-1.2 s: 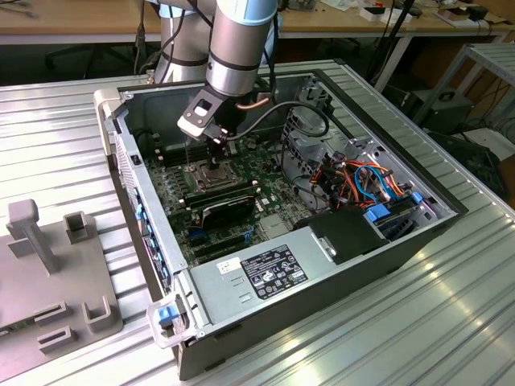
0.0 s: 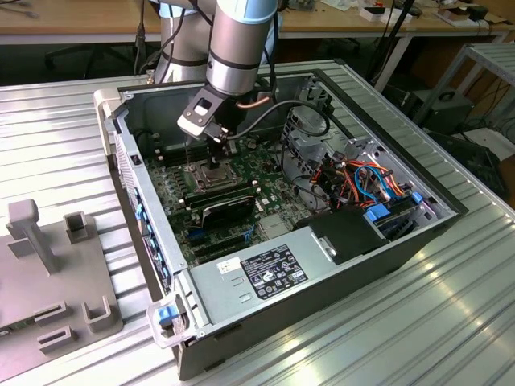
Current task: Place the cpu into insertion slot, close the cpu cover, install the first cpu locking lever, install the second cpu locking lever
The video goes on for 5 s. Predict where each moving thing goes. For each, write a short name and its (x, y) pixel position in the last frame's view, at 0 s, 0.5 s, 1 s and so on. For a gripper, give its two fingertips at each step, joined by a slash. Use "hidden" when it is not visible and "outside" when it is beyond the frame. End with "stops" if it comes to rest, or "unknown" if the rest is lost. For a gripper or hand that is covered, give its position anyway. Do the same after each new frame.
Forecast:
gripper: (214, 171)/(214, 170) (211, 171)/(211, 171) (211, 171)/(211, 171) (211, 171)/(211, 171) (211, 171)/(211, 171) (210, 166)/(210, 165) (208, 164)/(208, 164) (203, 164)/(203, 164) (202, 160)/(202, 160) stops

